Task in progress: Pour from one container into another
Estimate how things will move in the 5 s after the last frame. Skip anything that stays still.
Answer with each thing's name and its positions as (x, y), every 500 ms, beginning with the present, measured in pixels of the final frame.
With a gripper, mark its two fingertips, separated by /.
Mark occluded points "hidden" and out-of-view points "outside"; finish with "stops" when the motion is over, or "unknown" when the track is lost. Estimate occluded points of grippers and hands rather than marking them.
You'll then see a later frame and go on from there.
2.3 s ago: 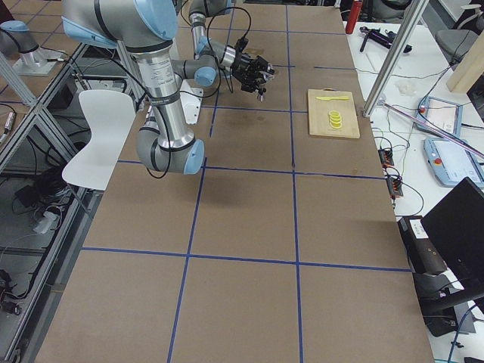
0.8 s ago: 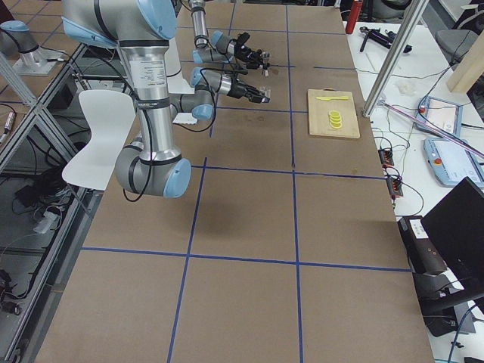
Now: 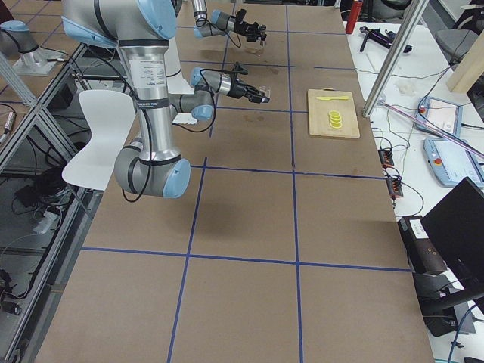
metal jigger: (262, 36) (261, 34) (259, 33) (257, 36) (254, 38) (253, 40) stops
robot's left gripper: (264, 41)/(263, 44) (262, 39)/(261, 41) (260, 38)/(259, 40) (257, 41)/(256, 43) (255, 43)/(254, 45) (254, 45)/(253, 47) stops

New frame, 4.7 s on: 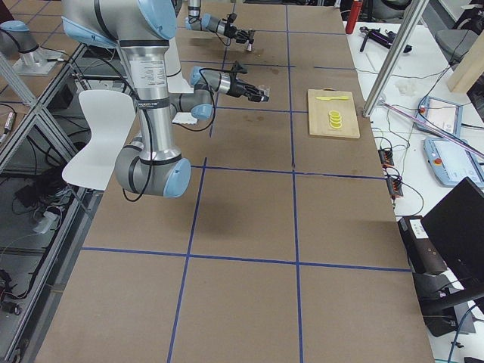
robot's left gripper: (251, 46)/(251, 47) (251, 47)/(250, 48) (250, 48)/(249, 49) (250, 48)/(249, 50) (250, 48)/(249, 50) (250, 47)/(248, 50) (249, 45)/(245, 51) (248, 47)/(243, 53) (245, 43)/(239, 49) (241, 37)/(234, 42) (242, 30)/(234, 35)

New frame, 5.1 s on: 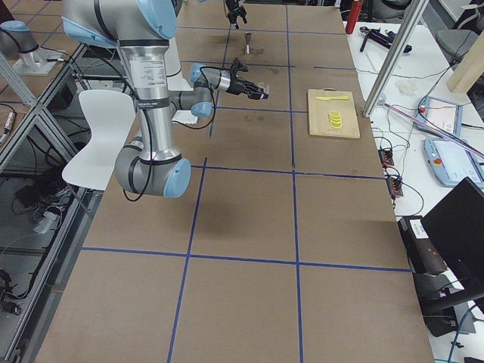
small clear glass cup: (263, 90) (262, 103) (260, 116) (260, 131) (259, 147) (259, 160) (259, 171) (256, 167) (254, 166) (253, 168) (252, 171)
robot's left gripper: (244, 29)/(236, 34) (270, 23)/(262, 31) (284, 15)/(278, 22) (281, 15)/(276, 20) (276, 4)/(272, 10) outside/(270, 6) stops
robot's right gripper: (264, 92)/(268, 97) (265, 100)/(268, 105) (263, 115)/(265, 122) (262, 137)/(263, 145) (261, 149)/(262, 157) (262, 161)/(263, 169) (262, 169)/(263, 178) (259, 165)/(259, 174) (256, 164)/(257, 173) (256, 166)/(257, 175) (254, 163)/(255, 178)

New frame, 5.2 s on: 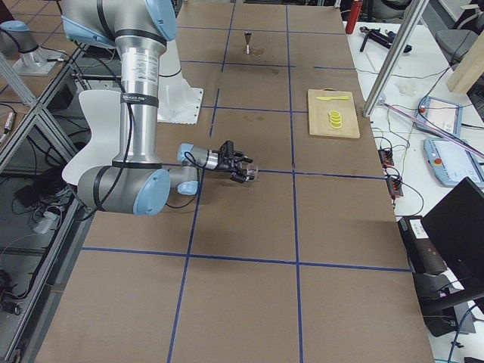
robot's left gripper: outside/(273, 6) outside/(273, 6) outside/(273, 6) outside/(274, 5) outside/(273, 5) outside/(267, 3) outside/(262, 2) stops
robot's right gripper: (253, 163)/(254, 178) (244, 162)/(246, 179) (230, 163)/(233, 181) (242, 185)/(246, 206) (273, 200)/(280, 223) (282, 205)/(289, 231) (276, 212)/(279, 239) (274, 215)/(276, 242) stops

